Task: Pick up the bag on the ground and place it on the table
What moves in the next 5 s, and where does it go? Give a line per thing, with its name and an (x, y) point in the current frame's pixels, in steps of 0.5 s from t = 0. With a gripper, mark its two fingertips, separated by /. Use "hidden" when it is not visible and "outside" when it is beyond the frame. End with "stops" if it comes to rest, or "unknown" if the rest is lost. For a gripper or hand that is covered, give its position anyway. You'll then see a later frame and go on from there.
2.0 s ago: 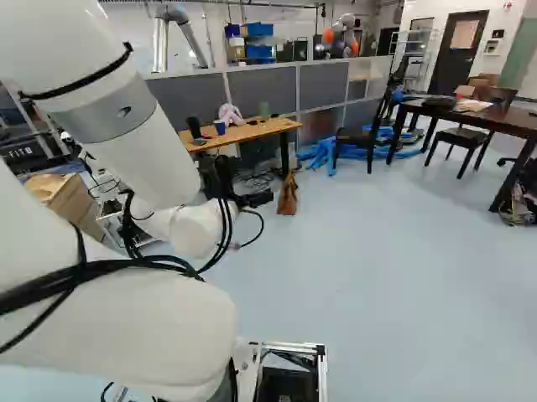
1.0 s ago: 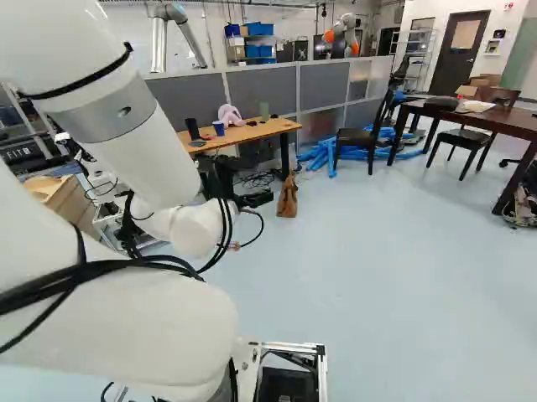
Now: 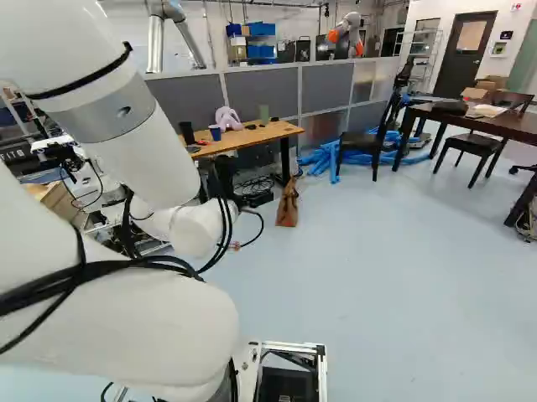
brown paper bag: (287, 206) (283, 212) (281, 219) (278, 227) (274, 237) (270, 248) (266, 260) (264, 271) (262, 281) stops

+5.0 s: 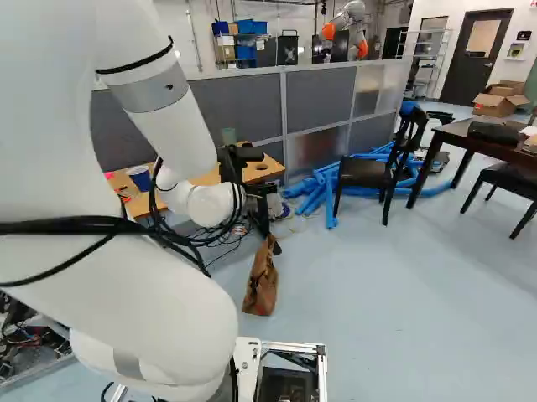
black robot gripper: (240, 190)/(276, 188) (243, 189)/(277, 187) (246, 188)/(279, 186) (248, 190)/(280, 188) (249, 199)/(279, 199) (249, 210)/(278, 211) (249, 221)/(277, 224) (250, 226)/(278, 230) (251, 230)/(279, 235) (251, 235)/(279, 239) (250, 239)/(279, 243)

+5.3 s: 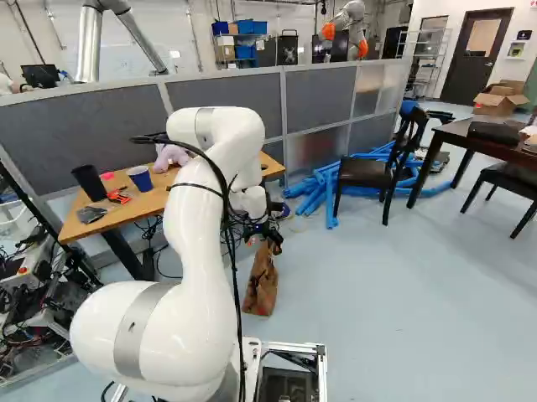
black robot gripper: (249, 241)/(279, 245) (249, 245)/(279, 250) (249, 250)/(279, 254) (249, 253)/(279, 257) (250, 257)/(279, 261) (251, 261)/(278, 264) (253, 264)/(276, 266) (260, 267)/(271, 268) (263, 266)/(268, 266) (263, 262)/(268, 262) (263, 256)/(268, 256)

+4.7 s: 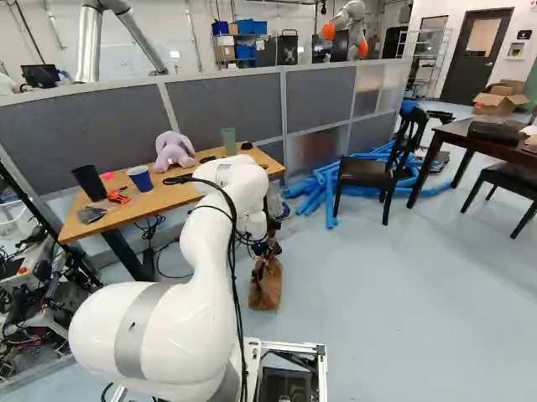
brown paper bag: (266, 280) (265, 274) (265, 270) (265, 265) (264, 262) (263, 257) (263, 253) (262, 248) (260, 245) (257, 245) (255, 245)
black robot gripper: (263, 260)/(268, 260) (263, 254)/(268, 254) (262, 249)/(267, 249) (262, 244)/(267, 244) (261, 240)/(266, 240) (260, 235)/(265, 235) (259, 230)/(264, 230) (258, 226)/(263, 226) (257, 223)/(262, 223) (255, 219)/(260, 219) (253, 216)/(258, 216)

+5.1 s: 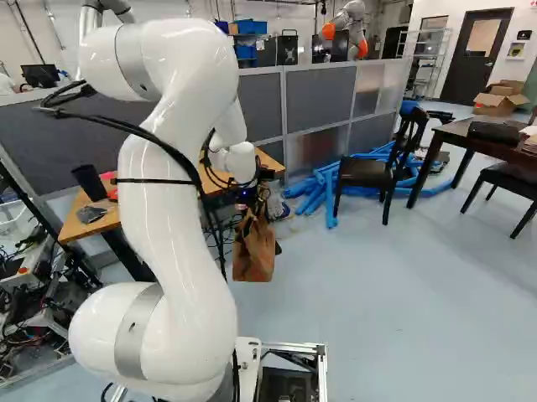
brown paper bag: (254, 245) (253, 242) (252, 238) (251, 230) (250, 223) (247, 219) (243, 220) (239, 217) (237, 206) (235, 196) (230, 194)
black robot gripper: (253, 215)/(258, 215) (250, 211)/(255, 211) (249, 208)/(254, 208) (248, 201)/(253, 201) (246, 194)/(251, 194) (244, 188)/(249, 188) (241, 184)/(246, 184) (237, 177)/(242, 177) (235, 169)/(240, 169) (232, 162)/(238, 162) (228, 156)/(234, 156)

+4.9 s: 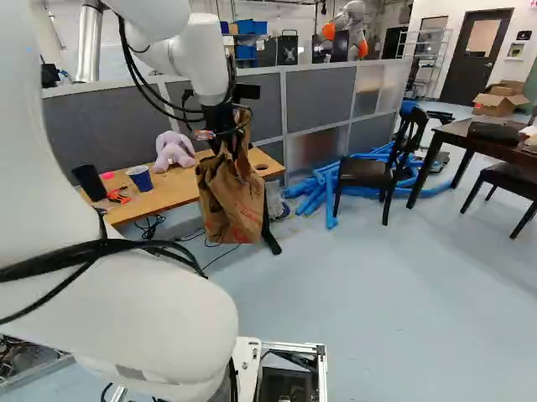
brown paper bag: (232, 193) (223, 198) (216, 190) (213, 184) stops
black robot gripper: (229, 157)/(235, 157) (223, 153)/(229, 153) (217, 147)/(224, 147) (215, 141)/(222, 141) stops

